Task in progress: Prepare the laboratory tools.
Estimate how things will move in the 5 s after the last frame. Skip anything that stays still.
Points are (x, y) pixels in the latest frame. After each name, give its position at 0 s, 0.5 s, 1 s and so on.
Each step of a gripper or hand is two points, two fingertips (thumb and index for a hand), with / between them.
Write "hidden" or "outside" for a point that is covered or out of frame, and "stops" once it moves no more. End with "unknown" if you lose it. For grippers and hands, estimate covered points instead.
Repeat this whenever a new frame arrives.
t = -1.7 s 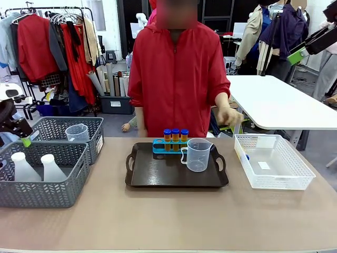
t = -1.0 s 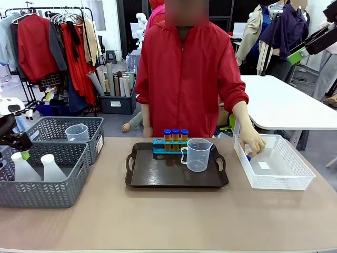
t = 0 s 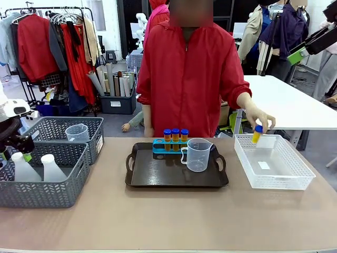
blue-capped test tube with orange liquid: (257, 134) (239, 102) (217, 76) (192, 43) (185, 9) hidden hidden hidden (178, 17) (165, 78) (158, 124)
white plastic conical flask: (25, 171) (24, 171) (23, 170) (8, 145) (3, 116) (1, 87) (1, 79) (1, 75) (8, 68) (43, 48) (77, 43)
hand on the right: (254, 128)/(264, 132) (238, 93)/(246, 98) (215, 66)/(223, 69) (192, 31)/(192, 35) outside outside outside outside outside outside (160, 115)/(154, 114)
robot's left gripper: (27, 160)/(8, 159) (24, 160)/(13, 160) (23, 158)/(12, 157) (5, 131)/outside outside outside outside outside outside (22, 1)/outside (77, 22)/(70, 17)

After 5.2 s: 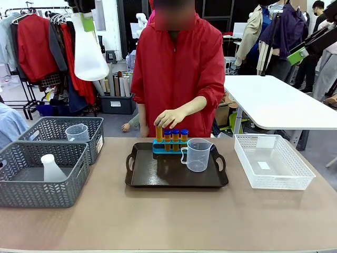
blue-capped test tube with orange liquid: (159, 132) (159, 139) stops
white plastic conical flask: (90, 49) (90, 49) (103, 70) (128, 101) (143, 116) (149, 123) (150, 127) (153, 138) (157, 144) (160, 147) (164, 150)
hand on the right: (161, 123)/(155, 124) (165, 122)/(159, 124) (193, 122)/(190, 121) (203, 133)/(207, 136) (205, 137)/(210, 141) outside outside outside outside outside outside
robot's left gripper: (88, 29)/(82, 24) (89, 30)/(83, 25) (106, 57)/(101, 52) (133, 89)/(130, 85) (150, 106)/(147, 102) (150, 108)/(148, 105) (152, 113)/(150, 110) (156, 127)/(156, 123) (161, 134)/(162, 130) (167, 141)/(168, 137) (169, 144)/(170, 139)

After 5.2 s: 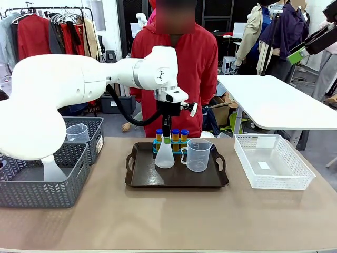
robot's left gripper: (168, 144)/(169, 140) (166, 144)/(167, 140) (166, 144)/(167, 136) (165, 141)/(166, 132) (167, 142)/(166, 133) (167, 142)/(166, 133) (165, 127)/(165, 118) (152, 94)/(152, 86) (137, 82)/(136, 73) (126, 71)/(123, 63) (120, 69)/(117, 61)

